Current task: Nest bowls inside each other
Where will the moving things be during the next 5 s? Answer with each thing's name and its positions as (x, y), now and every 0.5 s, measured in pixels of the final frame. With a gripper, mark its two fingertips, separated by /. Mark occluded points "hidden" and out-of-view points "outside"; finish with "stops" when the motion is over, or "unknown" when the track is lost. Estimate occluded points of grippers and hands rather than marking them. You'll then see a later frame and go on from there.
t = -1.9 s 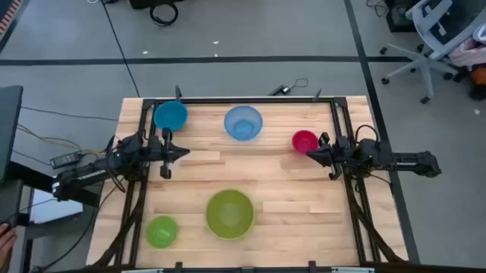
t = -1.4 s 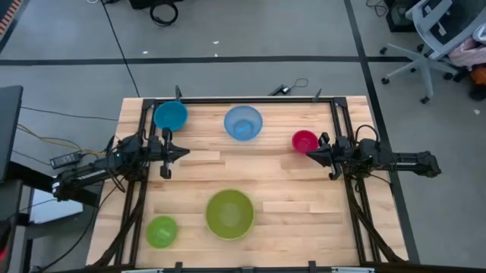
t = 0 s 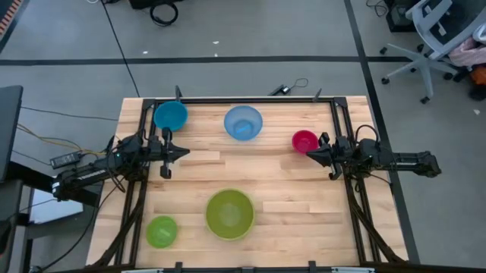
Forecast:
translucent light blue bowl: (243, 123) (243, 123) (243, 123) (243, 123) (243, 123) (243, 123) (244, 126) (242, 144) (237, 169) (231, 197) (231, 209)
robot's left gripper: (190, 152)/(190, 152) (183, 133)/(183, 133) (183, 127)/(183, 127) (198, 127)/(198, 127) (201, 126)/(205, 130) (197, 125)/(201, 129) (196, 123)/(200, 127) (195, 122)/(200, 126) (196, 122)/(200, 127) (198, 126)/(202, 131) (198, 130)/(203, 134)
robot's right gripper: (307, 154)/(306, 153) (307, 154)/(306, 153) (311, 130)/(311, 130) (296, 137)/(296, 137) (274, 117)/(274, 117) (256, 112)/(263, 111) (258, 124)/(261, 123) (253, 132)/(254, 132) (239, 156)/(239, 156) (237, 180)/(237, 180) (239, 192)/(239, 190)

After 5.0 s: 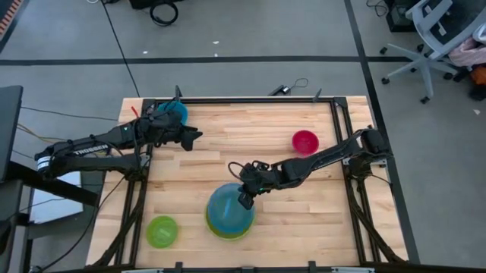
teal blue bowl: (171, 116) (171, 116) (171, 116) (171, 116) (181, 116) (203, 119) (213, 116) (225, 121) (234, 125) (239, 124) (244, 124)
robot's left gripper: (198, 130)/(203, 134) (190, 138)/(196, 142) (182, 125)/(188, 128) (178, 124)/(184, 127) (192, 129)/(193, 129) (210, 136)/(210, 137) (217, 132)/(217, 132) (228, 139)/(228, 140) (238, 140)/(238, 141) (240, 138)/(240, 138) (242, 137)/(242, 138)
robot's right gripper: (239, 192)/(239, 190) (235, 189)/(240, 183) (236, 165)/(242, 160) (240, 163)/(246, 158) (247, 154)/(254, 150) (253, 132)/(260, 130) (247, 122)/(253, 121) (247, 122)/(253, 118) (251, 114)/(258, 108) (253, 109)/(259, 102) (255, 117)/(261, 111)

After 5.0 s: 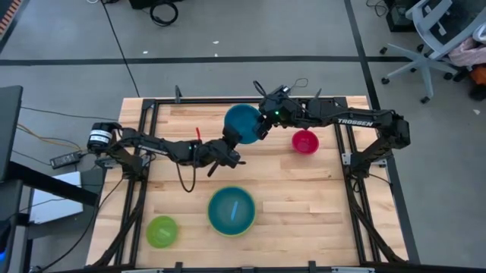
teal blue bowl: (244, 124) (255, 118) (241, 160) (234, 199) (231, 210) stops
small green bowl: (162, 231) (162, 231) (162, 231) (162, 231) (162, 231) (162, 231) (165, 230) (169, 228) (208, 203) (227, 203) (230, 209)
robot's left gripper: (242, 137)/(242, 138) (242, 135)/(245, 144) (215, 114)/(224, 126) (205, 116)/(215, 124) (197, 161)/(205, 169) (161, 198)/(167, 210) (159, 216)/(162, 224) (165, 219)/(165, 219) (209, 178)/(209, 178) (227, 190)/(227, 193) (225, 187)/(230, 198)
robot's right gripper: (255, 117)/(261, 111) (267, 109)/(268, 109) (247, 143)/(247, 142) (237, 183)/(237, 182) (232, 179)/(235, 168) (256, 146)/(261, 138) (273, 141)/(279, 134) (281, 138)/(286, 132) (292, 132)/(298, 127) (303, 133)/(311, 129) (304, 142)/(313, 136)

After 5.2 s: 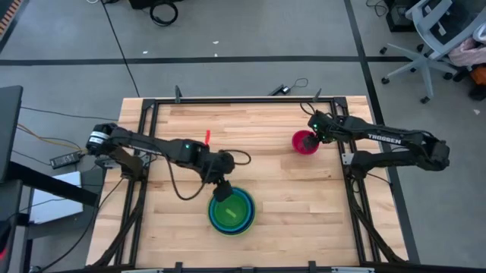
small pink bowl: (305, 142) (299, 143) (274, 155) (242, 188) (231, 208) stops
robot's left gripper: (224, 179)/(229, 190) (221, 165)/(228, 175) (209, 150)/(216, 161) (206, 140)/(211, 152) (207, 143)/(210, 155) (225, 125)/(226, 136) (212, 137)/(212, 137) (208, 158)/(208, 158) (204, 158)/(203, 159) (199, 157)/(199, 157) (196, 157)/(196, 157)
robot's right gripper: (309, 139)/(318, 135) (308, 142)/(311, 141) (285, 143)/(286, 142) (244, 181)/(244, 180) (234, 201)/(238, 197) (247, 169)/(253, 160) (280, 151)/(280, 151) (294, 151)/(294, 151) (300, 156)/(300, 156) (303, 158)/(303, 158) (304, 159)/(304, 159)

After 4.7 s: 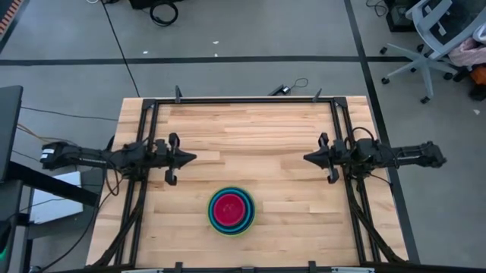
robot's left gripper: (196, 157)/(196, 157) (197, 159)/(197, 159) (195, 159)/(195, 160) (188, 166)/(188, 166) (190, 153)/(190, 153) stops

